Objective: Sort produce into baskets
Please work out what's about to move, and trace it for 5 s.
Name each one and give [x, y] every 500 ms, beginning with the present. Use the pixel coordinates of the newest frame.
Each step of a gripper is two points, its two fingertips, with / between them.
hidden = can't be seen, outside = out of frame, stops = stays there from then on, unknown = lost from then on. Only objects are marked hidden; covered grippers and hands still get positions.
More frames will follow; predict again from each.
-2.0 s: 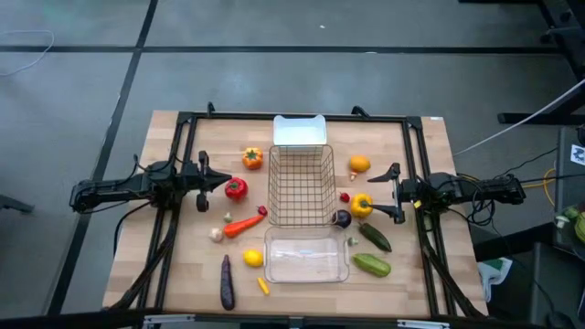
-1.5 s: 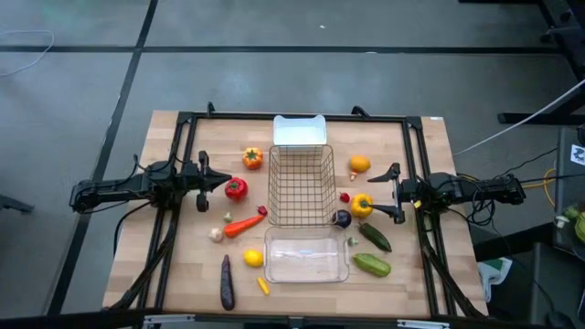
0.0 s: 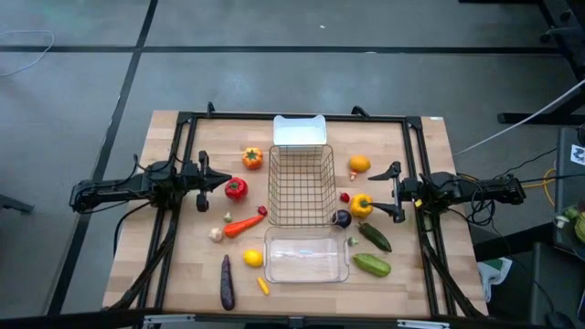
robot's right gripper: [368, 203]/[367, 180] [368, 203]/[367, 179] [369, 192]/[370, 172] [372, 189]/[374, 167] [364, 192]/[367, 169] [358, 205]/[360, 183] [358, 212]/[359, 191] [361, 213]/[362, 192] [362, 214]/[362, 193] [361, 213]/[362, 196] [363, 209]/[364, 190]

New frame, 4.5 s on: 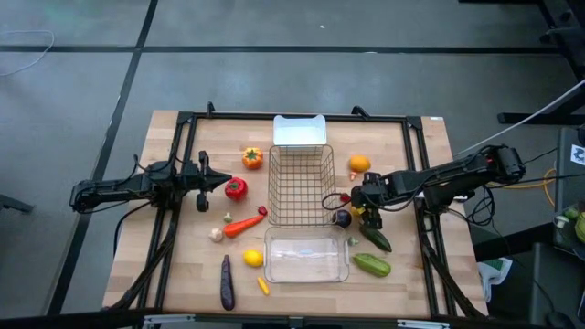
yellow bell pepper: [361, 205] [361, 199] [357, 186] [332, 171] [312, 165] [307, 168] [304, 173] [303, 176] [301, 180] stops
robot's right gripper: [361, 213]/[362, 196] [363, 209]/[364, 190] [359, 192]/[359, 171] [335, 181]/[334, 160] [313, 172]/[313, 153] [309, 179]/[308, 161] [307, 183]/[306, 165] [307, 188]/[305, 170] [306, 189]/[305, 168] [309, 185]/[308, 164] [329, 168]/[329, 144]

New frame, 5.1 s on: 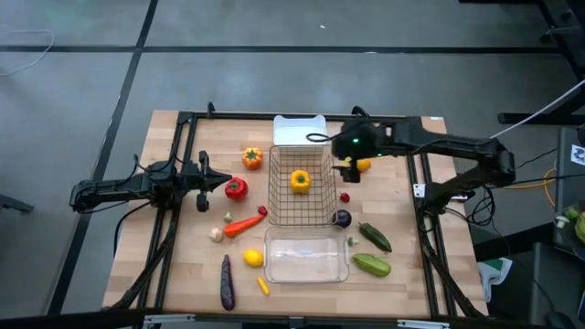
robot's left gripper: [232, 178]/[232, 178] [232, 178]/[232, 178] [232, 178]/[232, 178] [230, 167]/[230, 173] [230, 162]/[230, 174] [243, 171]/[243, 184] [251, 212]/[248, 226] [240, 223]/[241, 236] [239, 224]/[240, 237] [239, 225]/[240, 235] [239, 231]/[239, 239]
robot's right gripper: [334, 166]/[335, 142] [359, 163]/[365, 140] [372, 168]/[378, 147] [367, 177]/[374, 158] stops

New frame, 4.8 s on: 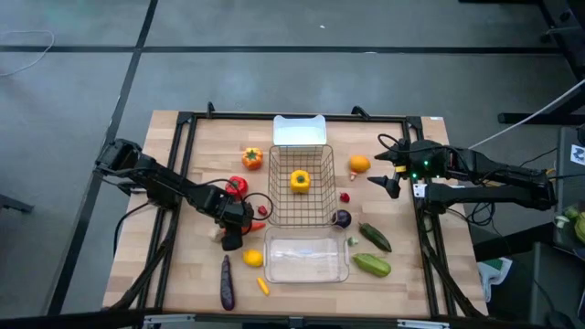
carrot: [243, 228] [241, 223] [238, 219] [236, 215] [277, 196] [308, 196] [306, 202] [304, 208] [303, 215] stops
white garlic bulb: [216, 235] [214, 241] [211, 247] [209, 253] stops
robot's left gripper: [239, 227]/[240, 235] [239, 231]/[238, 240] [231, 224]/[230, 233] [232, 210]/[230, 220] [273, 191]/[272, 202] [305, 193]/[305, 203] [302, 198]/[301, 208] [299, 200]/[298, 210] [299, 199]/[299, 211] [299, 198]/[299, 211] [301, 193]/[301, 206]

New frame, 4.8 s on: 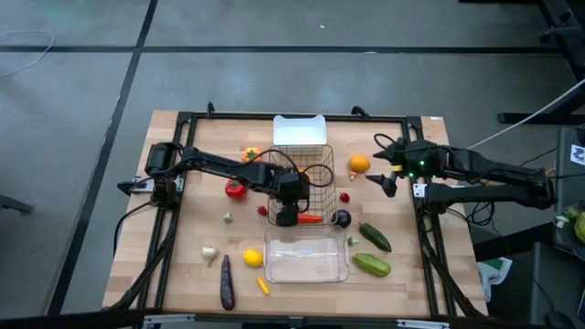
orange citrus fruit: [359, 164] [359, 164] [359, 164] [359, 164] [359, 164] [361, 163] [360, 156] [343, 129] [328, 110] [317, 121] [314, 124]
robot's left gripper: [299, 196]/[299, 209] [304, 189]/[303, 202] [305, 187]/[305, 200] [305, 187]/[305, 200] [305, 187]/[305, 200] [305, 187]/[305, 200] [305, 184]/[305, 197] [303, 177]/[303, 191] [302, 173]/[302, 187] stops
robot's right gripper: [366, 176]/[374, 156] [360, 169]/[371, 150] [363, 165]/[374, 147] [359, 165]/[367, 149] [359, 172]/[367, 156] [359, 170]/[365, 157] [358, 166]/[364, 154] [340, 133]/[346, 120] [320, 116]/[327, 104] [311, 132]/[318, 121] [308, 133]/[315, 122]

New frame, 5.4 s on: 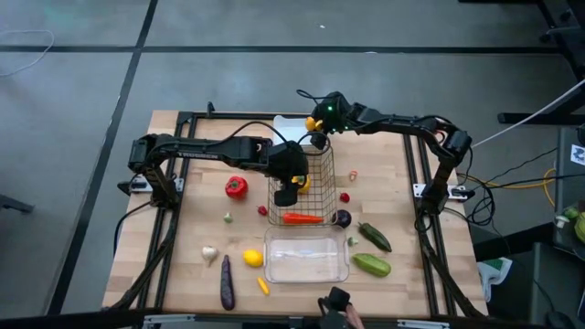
orange citrus fruit: [314, 124] [286, 133] stops
robot's left gripper: [302, 173]/[302, 186] [302, 173]/[302, 186] [290, 162]/[291, 175] [272, 167]/[274, 180] [251, 169]/[257, 181] [234, 162]/[247, 181] [230, 167]/[242, 185] [232, 175]/[244, 192] [233, 177]/[245, 193] [237, 178]/[248, 194] [237, 179]/[247, 193]

